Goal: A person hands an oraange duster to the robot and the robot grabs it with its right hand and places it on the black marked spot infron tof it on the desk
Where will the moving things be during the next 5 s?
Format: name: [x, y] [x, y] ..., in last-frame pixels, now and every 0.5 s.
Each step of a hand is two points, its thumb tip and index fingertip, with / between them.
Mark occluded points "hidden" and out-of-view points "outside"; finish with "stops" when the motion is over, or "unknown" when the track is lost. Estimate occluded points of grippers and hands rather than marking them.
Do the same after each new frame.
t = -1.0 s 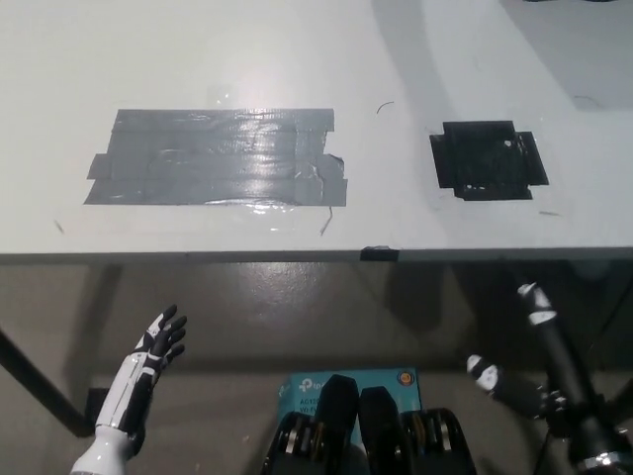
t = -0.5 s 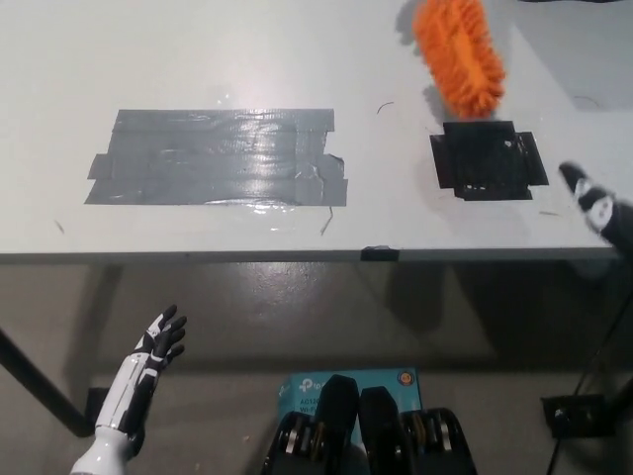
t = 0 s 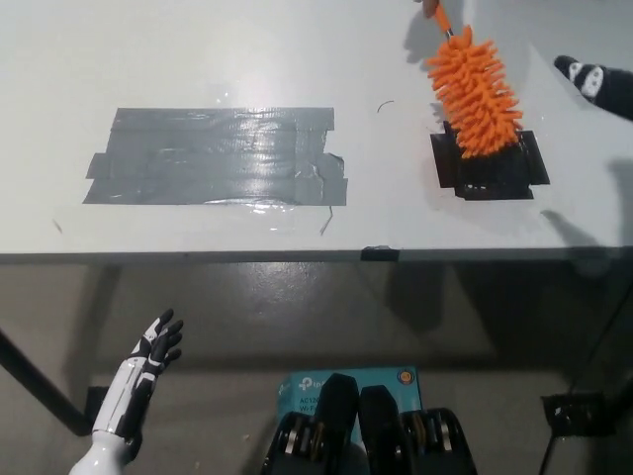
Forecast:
orange duster: [471, 79] [486, 71] [486, 72] [488, 90] [497, 81] [512, 27] [546, 17] [521, 123] [502, 146] [494, 156] [494, 156]
left robot hand: [163, 334]/[171, 311] [162, 333]/[169, 310] [163, 331]/[169, 306] [163, 330]/[168, 305] [164, 330]/[167, 305] [167, 328]/[167, 302] [166, 327]/[165, 301] [167, 324]/[164, 297] [167, 324]/[164, 296] [168, 326]/[165, 298] [170, 335]/[166, 307]
right robot hand: [557, 61]/[631, 0] [486, 37]/[529, 0] [457, 103]/[482, 52] [460, 121]/[476, 79] [474, 95]/[492, 65] [485, 24]/[507, 0] [518, 7]/[544, 0] [501, 135]/[524, 100] [482, 159]/[494, 112] [464, 107]/[498, 38] [481, 85]/[535, 14]
human hand: [439, 0]/[428, 14] outside outside [442, 8]/[430, 25] [465, 0]/[455, 8] outside outside outside outside outside outside

